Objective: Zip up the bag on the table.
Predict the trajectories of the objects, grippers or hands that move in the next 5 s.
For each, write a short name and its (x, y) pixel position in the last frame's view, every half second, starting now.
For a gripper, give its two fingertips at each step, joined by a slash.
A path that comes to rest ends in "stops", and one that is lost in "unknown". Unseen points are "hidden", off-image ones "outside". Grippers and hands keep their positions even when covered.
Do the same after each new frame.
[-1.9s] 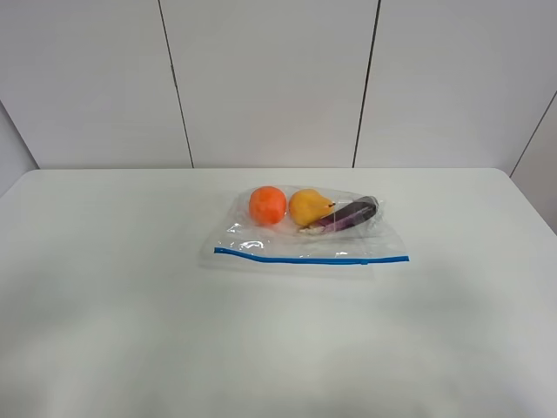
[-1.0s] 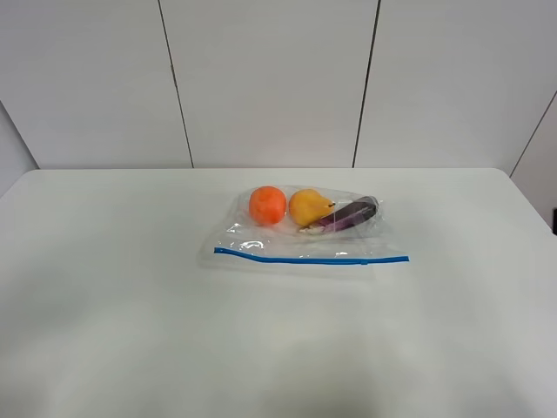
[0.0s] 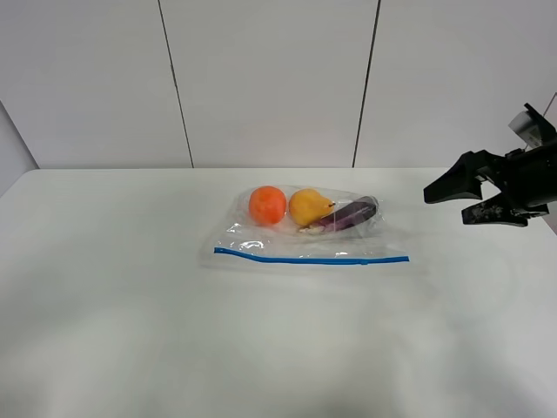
clear zip bag with blue zipper and produce: (308, 227) (308, 227) (308, 227) (308, 227) (308, 227) (306, 225) (306, 226) (307, 226) (311, 226) (308, 218) (296, 217)
right gripper: (425, 196)/(463, 217) (399, 225)/(425, 258) (386, 242)/(403, 276) (390, 251)/(398, 268) (387, 253)/(394, 266) (376, 259)/(380, 267) (375, 258)/(382, 270) (375, 256)/(382, 269) (390, 254)/(391, 259) (385, 243)/(387, 249) (357, 229)/(359, 235)

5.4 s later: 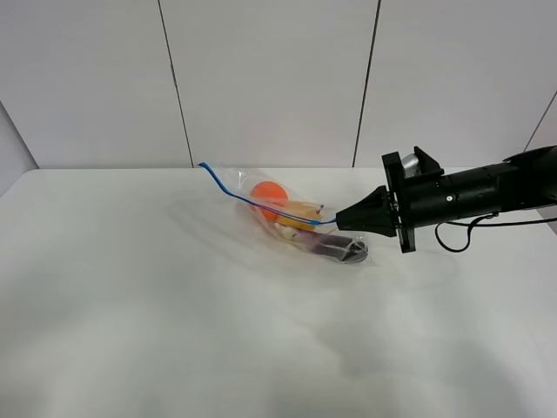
left gripper: outside outside (71, 167)/(69, 163) (194, 202)/(189, 193) (280, 243)/(261, 219) (309, 245)/(301, 215) (318, 237)/(321, 208) (321, 237)/(324, 215) (323, 236)/(326, 223) (326, 235)/(328, 229) (323, 231)/(324, 228)
right gripper: (336, 219)/(338, 225) (341, 235)/(344, 241) (340, 233)/(343, 239) (339, 229)/(342, 235) stops

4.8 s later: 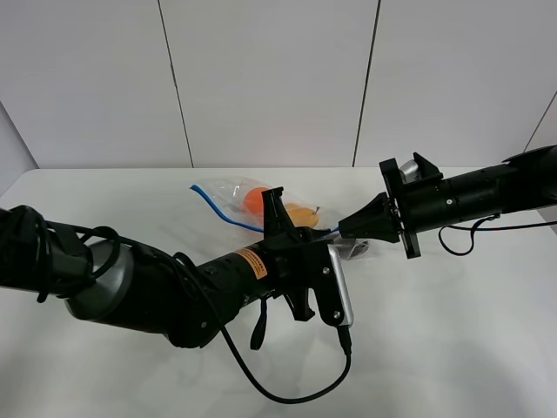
clear zip bag with blue zipper and produce: (281, 218) (283, 216) (289, 215) (298, 214) (299, 217) (300, 220) stops
left gripper: (327, 233)/(328, 230) (313, 227)/(314, 224) (287, 216)/(288, 212) (251, 199)/(251, 196) (238, 197)/(238, 194) (225, 195)/(225, 192) (213, 194)/(211, 191) (201, 196)/(195, 190) (189, 198)/(179, 189) (174, 199)/(157, 190) (153, 199)/(126, 196)
right gripper: (339, 226)/(341, 233) (338, 225)/(341, 231) (338, 224)/(341, 231) (339, 226)/(342, 232) (342, 230)/(345, 236) (345, 234)/(348, 241) stops

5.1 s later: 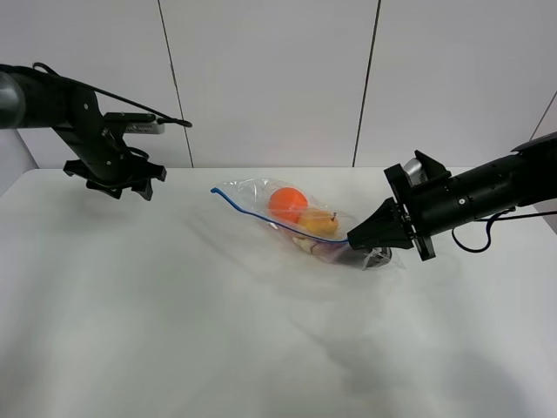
clear zip bag with blue zipper and produce: (300, 222) (300, 221) (300, 221) (300, 221) (301, 222) (303, 230) (305, 251) (305, 259) stops
left gripper: (148, 199)/(118, 198) (127, 214)/(74, 212) (89, 234)/(36, 232) (52, 253)/(0, 251) outside outside outside outside outside outside outside
right gripper: (347, 237)/(351, 244) (346, 234)/(350, 241) (346, 234)/(350, 241) (346, 234)/(350, 241) (346, 235)/(352, 246) (357, 229)/(386, 253) (407, 222)/(450, 227) (442, 203)/(492, 199) (464, 224)/(519, 220) (499, 270)/(538, 268) (540, 328)/(552, 329)

